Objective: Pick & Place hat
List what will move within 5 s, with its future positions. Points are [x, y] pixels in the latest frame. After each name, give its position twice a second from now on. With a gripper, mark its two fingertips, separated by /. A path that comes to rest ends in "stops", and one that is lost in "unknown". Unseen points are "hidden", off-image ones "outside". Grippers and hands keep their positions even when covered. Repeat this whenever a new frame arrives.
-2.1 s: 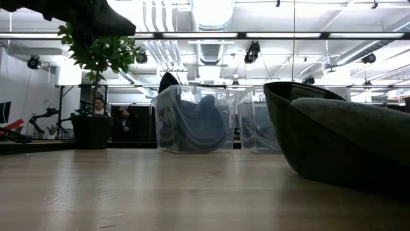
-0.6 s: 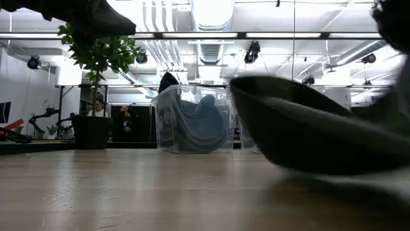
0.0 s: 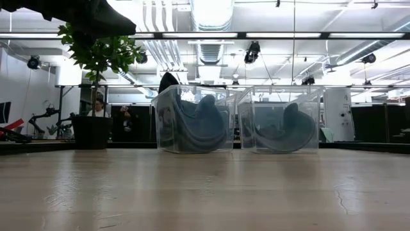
dark gray cap: hidden hidden hidden hidden hidden [290, 34] [282, 68] [275, 97] [281, 101] [281, 116] [281, 116]
robot's right gripper: outside outside outside outside outside [311, 26]/[311, 27] [295, 60]/[295, 60] [289, 83]/[289, 83] [291, 82]/[293, 84] [297, 81]/[303, 86] [296, 70]/[299, 73]

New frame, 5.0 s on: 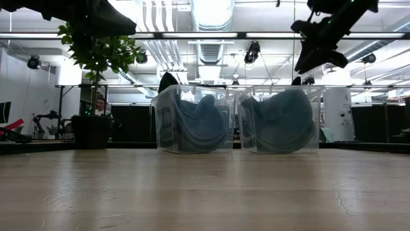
robot's left gripper: [133, 30]/[134, 26] [133, 30]/[134, 26] [133, 31]/[134, 27] [132, 29]/[133, 25] [115, 20]/[116, 16] [100, 36]/[99, 32] [99, 54]/[99, 50] [97, 52]/[96, 49] [98, 53]/[96, 49] [96, 55]/[93, 52] [96, 58]/[93, 55]
robot's right gripper: [296, 70]/[299, 73] [290, 99]/[290, 99] [287, 69]/[287, 69] [297, 2]/[297, 2] outside outside outside [329, 30]/[329, 30] [337, 29]/[337, 29] [334, 39]/[334, 39] [332, 45]/[332, 45]

